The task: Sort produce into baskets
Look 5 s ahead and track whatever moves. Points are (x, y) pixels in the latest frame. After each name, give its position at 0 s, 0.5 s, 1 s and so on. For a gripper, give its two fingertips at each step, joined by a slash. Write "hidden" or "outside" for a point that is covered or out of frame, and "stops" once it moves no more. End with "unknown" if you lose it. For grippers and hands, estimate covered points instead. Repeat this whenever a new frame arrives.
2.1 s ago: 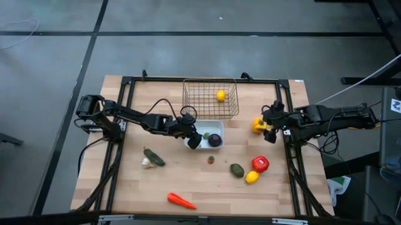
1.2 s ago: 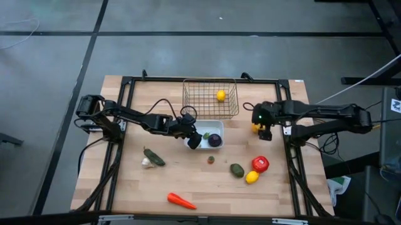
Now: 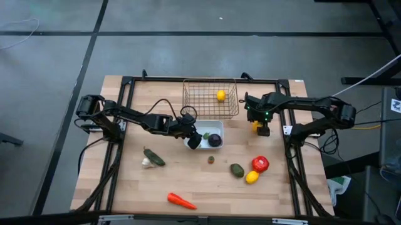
yellow bell pepper: (261, 125) (256, 115) (248, 102) (235, 99) (224, 100) (218, 103) (209, 123) (202, 135) stops
robot's left gripper: (197, 130)/(202, 136) (197, 130)/(202, 136) (197, 130)/(202, 136) (197, 130)/(202, 136) (197, 130)/(202, 136) (197, 129)/(202, 135) (184, 130)/(188, 137) (175, 129)/(178, 137) (162, 134)/(165, 141) (159, 144)/(160, 153) (163, 153)/(161, 163)
robot's right gripper: (260, 131)/(260, 119) (259, 126)/(259, 114) (248, 108)/(249, 96) (229, 102)/(230, 90) (225, 107)/(226, 95) (218, 110)/(217, 97) (211, 131)/(209, 117) (204, 141)/(201, 129) (203, 143)/(200, 131) (202, 146)/(199, 131) (205, 142)/(201, 127)

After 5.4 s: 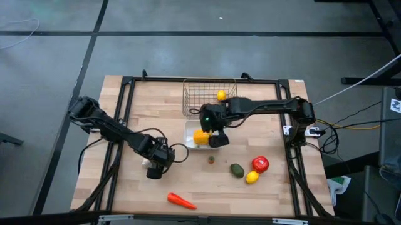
robot's left gripper: (165, 157)/(163, 166) (165, 159)/(163, 168) (163, 161)/(162, 165) (165, 160)/(165, 163) (185, 152)/(184, 155) (209, 140)/(209, 143) (208, 130)/(208, 133) (206, 126)/(207, 130) (207, 124)/(207, 131) (194, 130)/(194, 138) (169, 155)/(167, 163)
robot's right gripper: (213, 139)/(209, 123) (229, 136)/(226, 120) (244, 139)/(246, 124) (243, 139)/(246, 125) (241, 138)/(244, 124) stops

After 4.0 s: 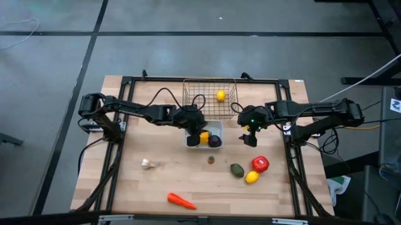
robot's left gripper: (207, 124)/(207, 131) (194, 130)/(194, 138) (169, 155)/(167, 163) (154, 161)/(152, 168) (154, 162)/(152, 169) (154, 162)/(152, 169) (151, 160)/(149, 167) (151, 162)/(150, 164) (153, 164)/(153, 166) (180, 160)/(180, 162) (198, 138)/(199, 140)

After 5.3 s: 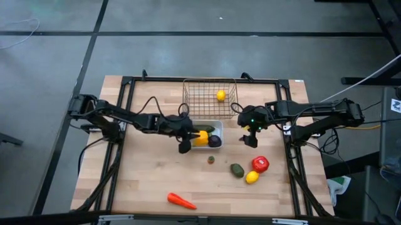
robot's left gripper: (200, 133)/(200, 136) (199, 129)/(200, 135) (199, 129)/(200, 135) (199, 129)/(200, 135) (199, 129)/(200, 135) (199, 129)/(200, 135) (199, 129)/(200, 135) (196, 125)/(197, 132) stops
robot's right gripper: (239, 140)/(241, 126) (235, 146)/(237, 135) (235, 158)/(241, 147) (236, 175)/(244, 163) (235, 177)/(242, 165) (236, 174)/(240, 167) (230, 158)/(232, 149) (220, 119)/(221, 109) (216, 98)/(218, 89) (213, 95)/(215, 86) (211, 99)/(215, 87)

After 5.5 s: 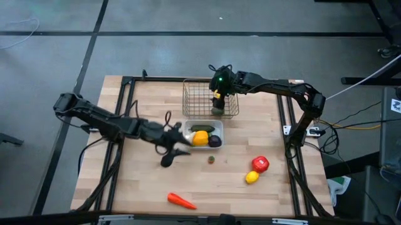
orange carrot: (181, 201) (181, 201) (181, 201) (181, 201) (181, 201) (182, 201) (188, 184) (195, 166) (202, 149) (202, 142) (203, 134)
robot's left gripper: (193, 146)/(191, 154) (187, 179)/(183, 186) (180, 194)/(176, 202) (181, 200)/(177, 208) (187, 199)/(183, 206) (185, 200)/(182, 207) (181, 195)/(178, 202) (186, 186)/(184, 192) (203, 148)/(202, 155) (206, 124)/(207, 130) (206, 121)/(207, 130)
robot's right gripper: (211, 99)/(215, 87) (211, 99)/(215, 87) (211, 99)/(215, 87) (211, 99)/(215, 87) (211, 100)/(215, 87) (212, 100)/(215, 87) (213, 101)/(217, 88) (233, 100)/(236, 86) (247, 110)/(252, 97) (245, 121)/(247, 109) (244, 134)/(243, 120)

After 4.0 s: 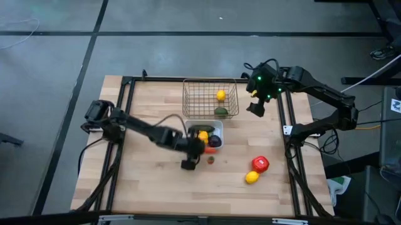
orange carrot: (202, 149) (202, 142) (203, 134) (204, 129) stops
robot's left gripper: (203, 148)/(202, 155) (206, 124)/(207, 130) (206, 121)/(207, 130) (206, 121)/(207, 130) (206, 121)/(207, 130) (206, 121)/(207, 130) (206, 121)/(207, 130) (206, 121)/(207, 130) (195, 113)/(197, 123) (174, 104)/(176, 115) (172, 109)/(174, 119)
robot's right gripper: (247, 110)/(252, 97) (245, 121)/(247, 109) (244, 134)/(243, 120) (250, 157)/(246, 141) (254, 180)/(249, 164) (255, 183)/(250, 169) (253, 182)/(249, 171) (250, 181)/(248, 174) (233, 161)/(230, 153) (216, 119)/(214, 111) (214, 95)/(214, 88)

